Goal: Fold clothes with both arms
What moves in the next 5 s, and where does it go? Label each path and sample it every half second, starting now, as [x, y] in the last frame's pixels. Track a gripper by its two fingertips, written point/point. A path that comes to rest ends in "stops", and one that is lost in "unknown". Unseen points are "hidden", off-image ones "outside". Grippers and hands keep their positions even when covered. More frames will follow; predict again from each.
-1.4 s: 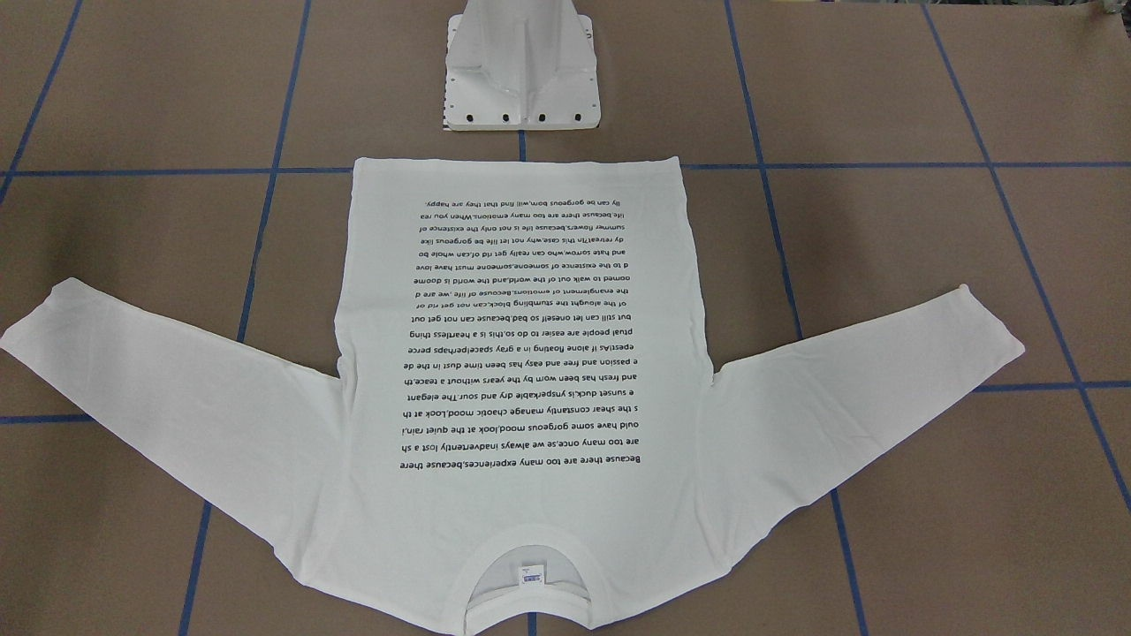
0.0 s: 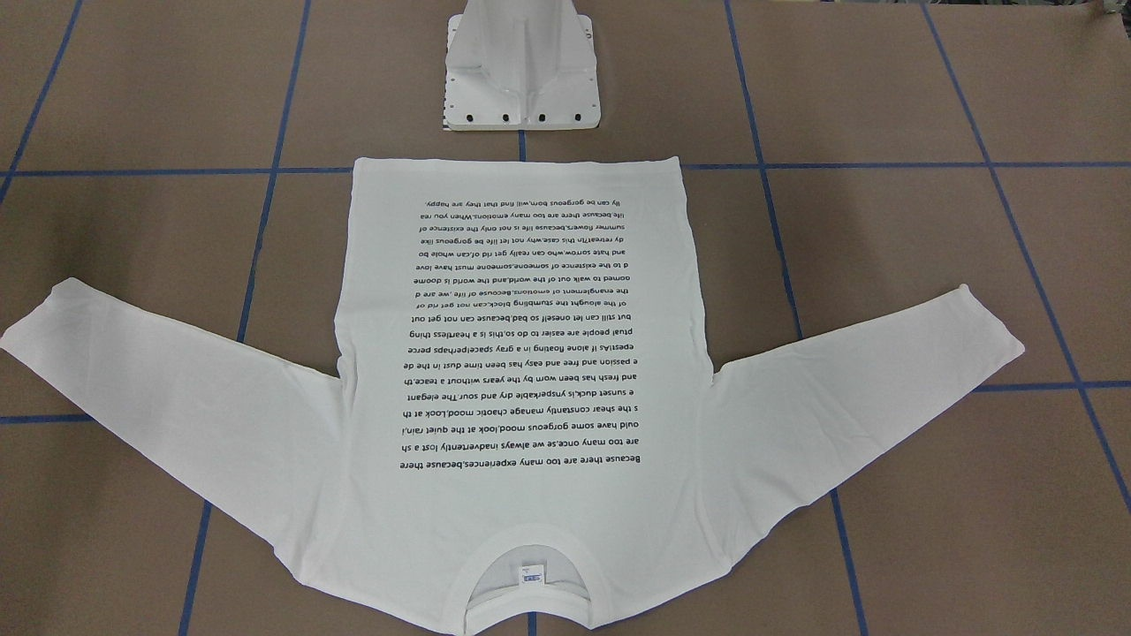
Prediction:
white long-sleeved printed shirt: [518, 401] [518, 401] [518, 401] [518, 401] [518, 401] [518, 401] [524, 402] [542, 403] [553, 403] [564, 403] [573, 403]
robot's right gripper: outside outside [30, 362]/outside [35, 350]/outside [29, 342]/outside [23, 341]/[22, 341] [62, 345]/[61, 345] [220, 369]/[219, 369] [409, 364]/[408, 363] [607, 348]/[605, 347] [676, 333]/[674, 333]

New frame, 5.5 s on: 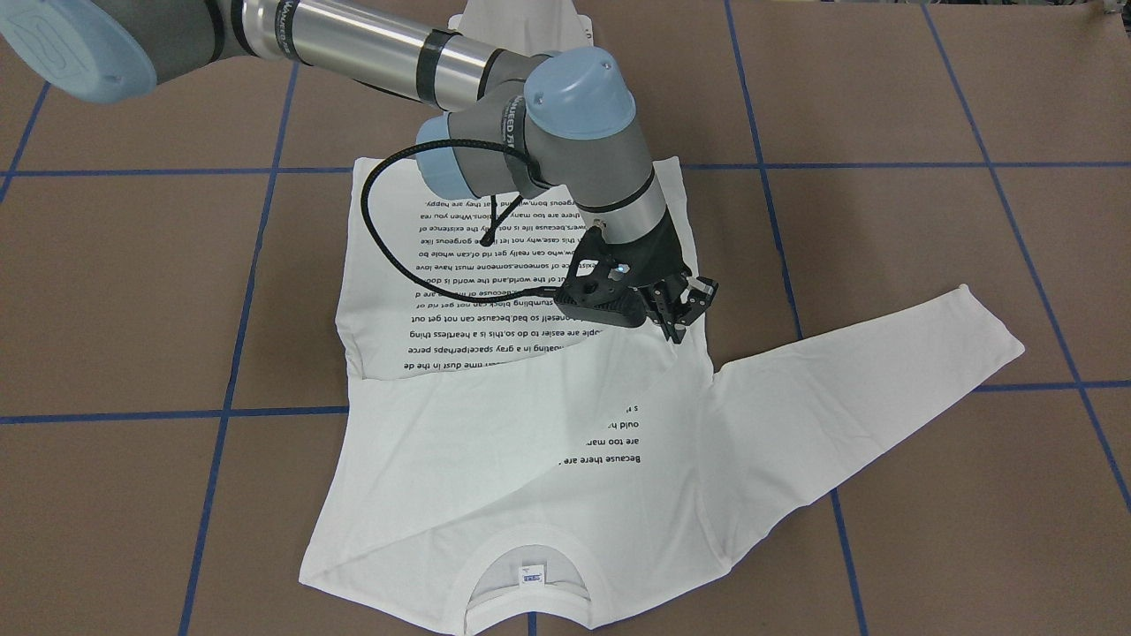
white long-sleeved printed shirt: [573, 403] [573, 403] [573, 403] [573, 403] [573, 403] [572, 403] [571, 403] [560, 402] [547, 402] [534, 400] [524, 398]
robot's left gripper: outside outside/[1118, 252] [1105, 280]/[1044, 265] [1066, 322]/[1013, 310] [1052, 352]/[1006, 342] [1023, 351]/[984, 342] [998, 348]/[996, 348] [956, 355]/[955, 354] [775, 307]/[774, 307] [547, 305]/[546, 304] [427, 306]/[425, 305]
robot's right gripper: [679, 338]/[677, 337] [693, 347]/[663, 341] [702, 339]/[635, 325] [636, 340]/[576, 327] [626, 342]/[567, 328] [621, 344]/[563, 330] [620, 344]/[562, 330] [581, 329]/[525, 317] [434, 332]/[381, 322] [293, 337]/[243, 325] [245, 330]/[193, 320]

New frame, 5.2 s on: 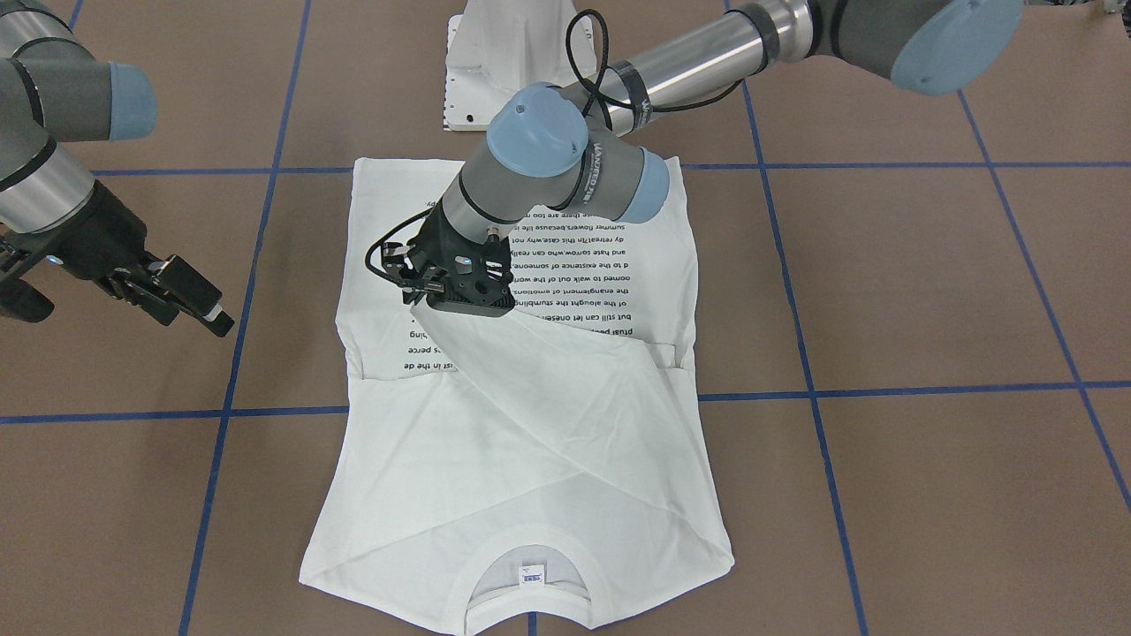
robot's left gripper: [410, 301]/[409, 301] [375, 301]/[374, 300] [360, 310]/[357, 310] [381, 311]/[332, 304] [475, 287]/[426, 276] [586, 278]/[539, 264] [606, 281]/[560, 267] [609, 282]/[562, 269] [612, 282]/[566, 269] [613, 282]/[567, 269] [623, 266]/[580, 258]
robot's right gripper: [228, 331]/[177, 321] [210, 327]/[158, 318] [207, 329]/[155, 319] [204, 328]/[154, 316] [273, 279]/[228, 265] [368, 206]/[326, 192] [390, 165]/[351, 148] [386, 168]/[350, 150] [383, 171]/[350, 154] [374, 170]/[361, 162] [373, 158]/[372, 157]

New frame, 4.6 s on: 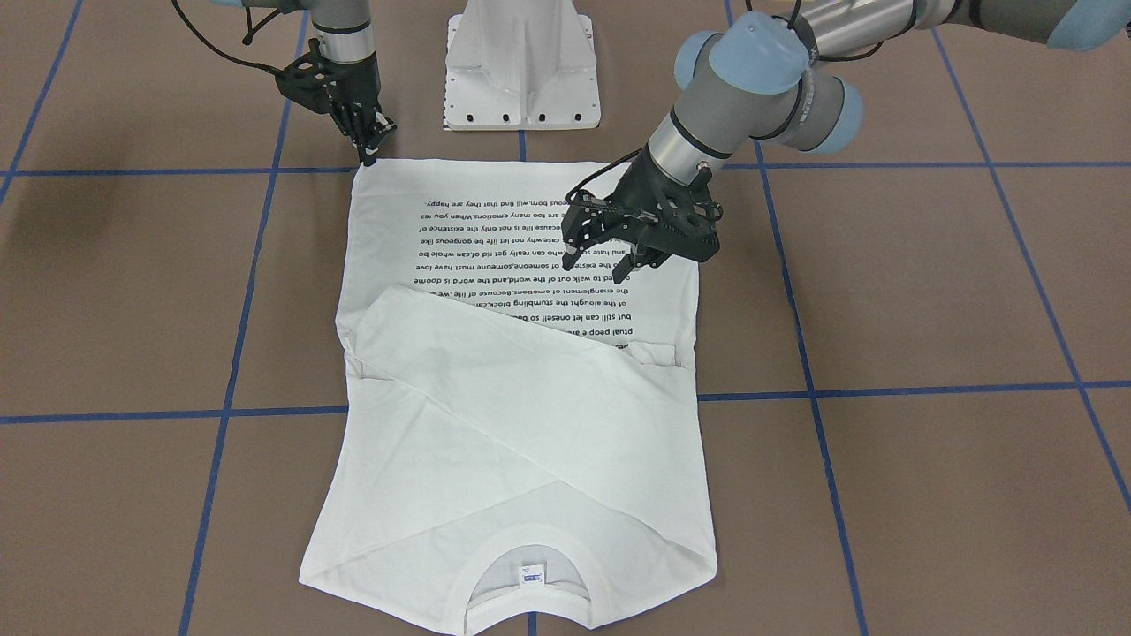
white long-sleeved printed shirt: [518, 397] [518, 397] [518, 397] [518, 397] [518, 397] [518, 396] [519, 391] [521, 379] [525, 349] [528, 350] [531, 375]
robot's left gripper: [613, 281]/[567, 268] [632, 244]/[591, 238] [672, 173]/[635, 175] [683, 159]/[650, 162] [686, 157]/[656, 161] [684, 160]/[663, 163] [668, 154]/[668, 154] [654, 111]/[654, 111] [645, 60]/[645, 60] [665, 102]/[664, 102] [689, 247]/[689, 247]
robot's right gripper: [370, 166]/[367, 164] [374, 156]/[373, 156] [378, 154]/[376, 154] [380, 154]/[379, 153] [383, 153]/[382, 153] [386, 152]/[385, 152] [388, 151]/[387, 151] [394, 131]/[393, 130] [388, 100]/[386, 99] [375, 137]/[374, 137] [365, 254]/[364, 253]

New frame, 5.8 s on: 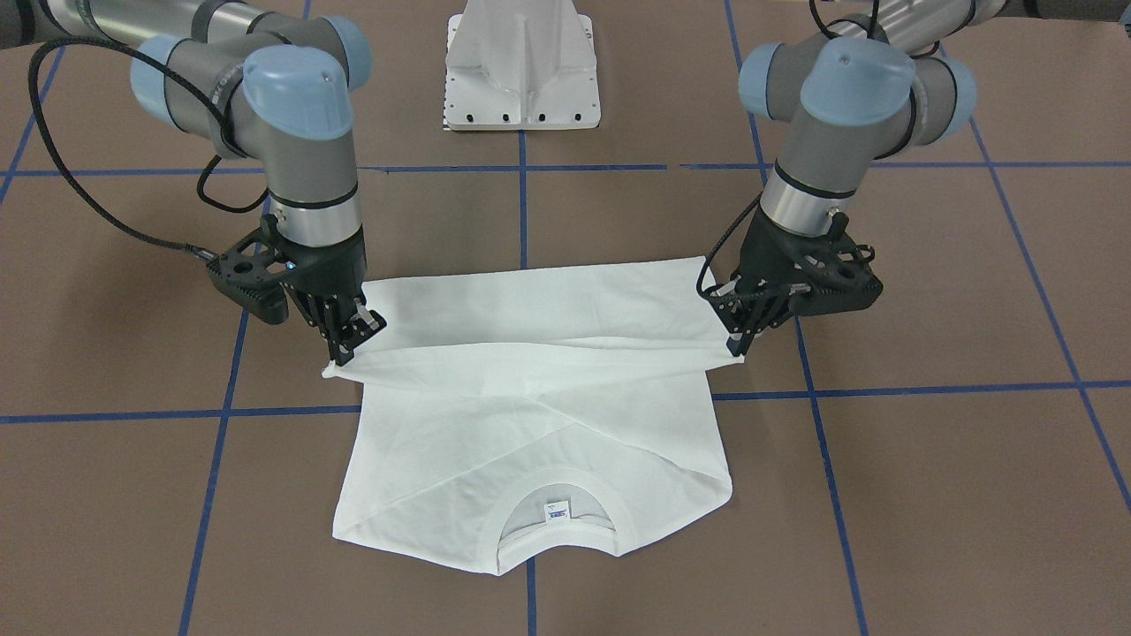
white long-sleeved printed shirt: [535, 413] [534, 423] [534, 426] [535, 428] [535, 429] [535, 429] [535, 429] [535, 429] [535, 429] [535, 428] [511, 383]
robot's left gripper: [736, 395]/[735, 395] [740, 464]/[739, 464] [739, 473]/[739, 473] [743, 479]/[743, 479] [754, 478]/[731, 483] [763, 451]/[701, 458] [768, 412]/[705, 415] [770, 409]/[707, 412] [771, 409]/[709, 412] [775, 408]/[713, 412] [754, 375]/[694, 374]
robot's right gripper: [351, 400]/[349, 399] [340, 467]/[338, 466] [330, 495]/[329, 493] [338, 502]/[337, 501] [356, 505]/[332, 486] [372, 425]/[321, 392] [377, 332]/[335, 304] [367, 331]/[334, 300] [362, 338]/[337, 311] [357, 322]/[355, 320] [364, 246]/[363, 245]

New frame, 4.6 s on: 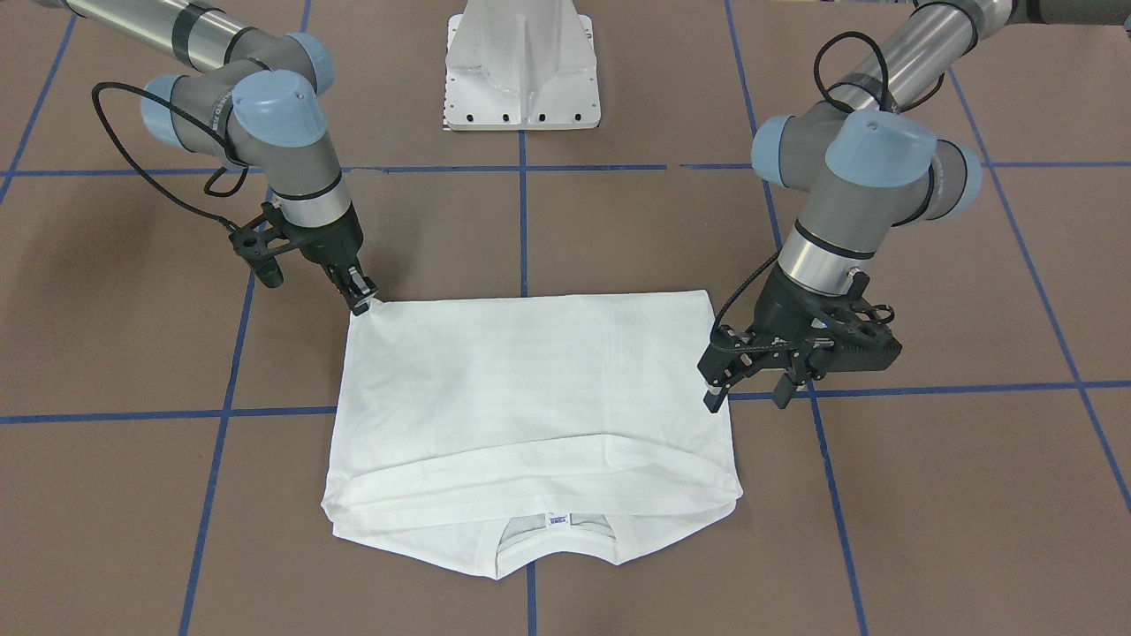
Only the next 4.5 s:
white long-sleeved printed shirt: [535, 428] [502, 366] [468, 304] [452, 264] [442, 235] [442, 236] [442, 237] [449, 243] [477, 274] [507, 331]
robot's left gripper: [774, 406]/[712, 409] [738, 344]/[680, 343] [666, 235]/[620, 241] [649, 219]/[607, 227] [637, 222]/[601, 229] [632, 221]/[600, 227] [630, 228]/[604, 234] [627, 248]/[626, 248] [658, 340]/[656, 340] [655, 459]/[653, 459]
robot's right gripper: [360, 311]/[360, 311] [366, 213]/[365, 212] [379, 132]/[378, 131] [382, 80]/[381, 80] [381, 68]/[379, 67] [388, 79]/[373, 67] [390, 106]/[354, 74] [390, 111]/[353, 78] [392, 118]/[355, 85] [400, 130]/[363, 97]

